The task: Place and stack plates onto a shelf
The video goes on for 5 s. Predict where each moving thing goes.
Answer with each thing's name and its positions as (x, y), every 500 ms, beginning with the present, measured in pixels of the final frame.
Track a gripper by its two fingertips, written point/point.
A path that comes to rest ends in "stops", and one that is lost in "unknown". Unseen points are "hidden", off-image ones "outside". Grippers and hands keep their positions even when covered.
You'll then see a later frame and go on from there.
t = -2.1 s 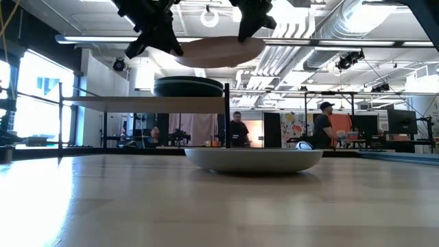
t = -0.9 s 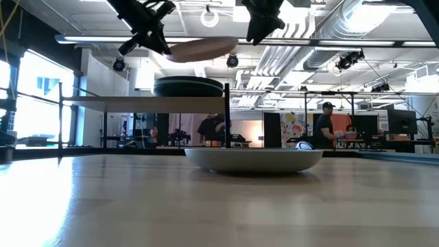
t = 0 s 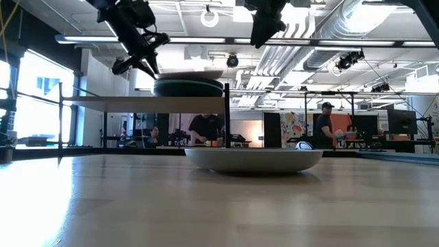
robot's left gripper: (159, 80)/(160, 80) (158, 83)/(159, 83) (157, 84)/(160, 82) (155, 82)/(159, 80) (150, 84)/(154, 82) (153, 86)/(157, 84) (151, 73)/(155, 70) (136, 58)/(140, 54) (125, 45)/(127, 39) (99, 34)/(100, 28) (83, 25)/(82, 17)
robot's right gripper: (251, 45)/(255, 47) (251, 45)/(255, 48) (252, 45)/(256, 48) (252, 45)/(256, 48) (253, 46)/(257, 49) (253, 46)/(257, 49) (254, 46)/(258, 49) (265, 50)/(267, 56) (292, 71)/(294, 79) (300, 80)/(297, 90) (315, 103)/(302, 110)

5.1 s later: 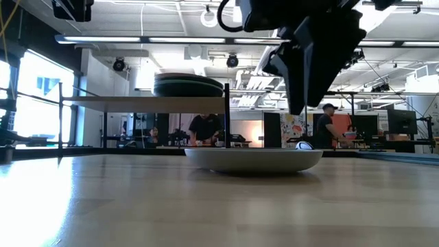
white plate: (254, 160) (254, 160) (254, 160) (254, 160) (251, 152) (245, 134) (223, 74) (207, 40) (195, 32) (190, 25) (189, 27)
robot's left gripper: (81, 23)/(80, 16) (81, 23)/(80, 15) (82, 23)/(82, 16) (84, 24)/(84, 17) (86, 25)/(86, 19) (92, 28)/(93, 22) (102, 36)/(106, 31) (114, 47)/(119, 43) (130, 43)/(135, 39) (138, 45)/(143, 40) (141, 53)/(146, 48)
robot's right gripper: (310, 107)/(297, 114) (307, 141)/(293, 142) (298, 155)/(285, 154) (298, 167)/(285, 166) (288, 164)/(286, 164) (266, 118)/(266, 118) (227, 23)/(227, 23) outside outside (214, 2)/(214, 2) (211, 1)/(211, 1)

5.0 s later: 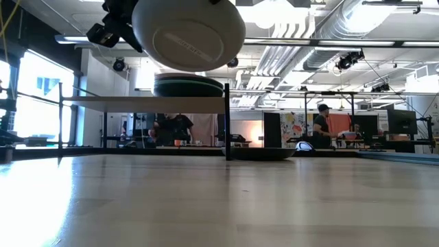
white plate: (189, 27) (189, 26) (177, 33) (163, 46) (149, 55) (132, 67) (122, 73) (122, 81) (123, 88) stops
robot's left gripper: (141, 53)/(146, 48) (145, 54)/(146, 53) (140, 55)/(140, 55) (129, 61)/(129, 61) (116, 57)/(116, 57) (98, 61)/(99, 61) (85, 63)/(85, 63) (84, 72)/(85, 72) (91, 81)/(91, 81) (91, 84)/(93, 84) (87, 84)/(93, 84)
robot's right gripper: (211, 1)/(211, 1) (211, 1)/(211, 1) (224, 12)/(222, 13) (246, 28)/(239, 30) (256, 45)/(250, 47) (266, 58)/(260, 59) (270, 64)/(265, 65) (263, 64)/(259, 65) stops

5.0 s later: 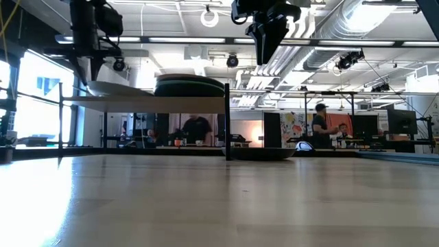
robot's left gripper: (87, 84)/(93, 84) (81, 84)/(88, 84) (83, 76)/(90, 76) (109, 79)/(115, 78) (145, 83)/(150, 81) (152, 89)/(157, 87) (152, 88)/(157, 86) (150, 89)/(155, 87) (138, 92)/(143, 91) (142, 96)/(147, 95) (152, 93)/(157, 92)

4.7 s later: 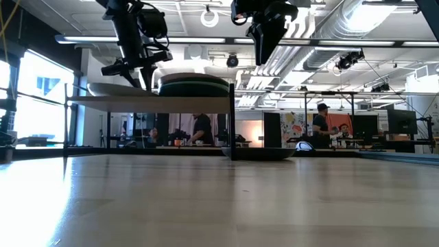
robot's left gripper: (144, 95)/(149, 94) (152, 93)/(157, 92) (139, 97)/(144, 96) (132, 98)/(137, 97) (131, 98)/(136, 97) (134, 90)/(139, 90) (127, 92)/(132, 92) (124, 98)/(129, 97) (127, 99)/(132, 98) (132, 82)/(137, 81) (123, 56)/(127, 53)

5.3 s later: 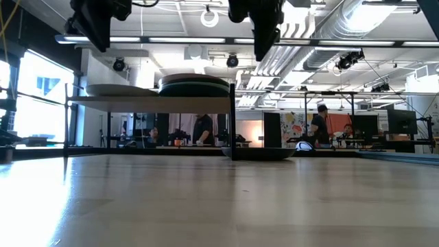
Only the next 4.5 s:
dark grey plate: (259, 154) (259, 154) (259, 154) (259, 154) (259, 154) (259, 154) (260, 154) (260, 154) (268, 152) (280, 148)
robot's left gripper: (104, 52)/(107, 49) (98, 45)/(99, 41) (97, 44)/(98, 40) (99, 46)/(100, 42) (102, 46)/(103, 42) stops
robot's right gripper: (257, 55)/(258, 59) (259, 46)/(260, 51) (266, 83)/(265, 85) (317, 137)/(312, 135) (297, 115)/(294, 115) (282, 131)/(280, 130) (283, 151)/(280, 150) (283, 161)/(280, 159) (278, 158)/(278, 158) (282, 149)/(282, 149)

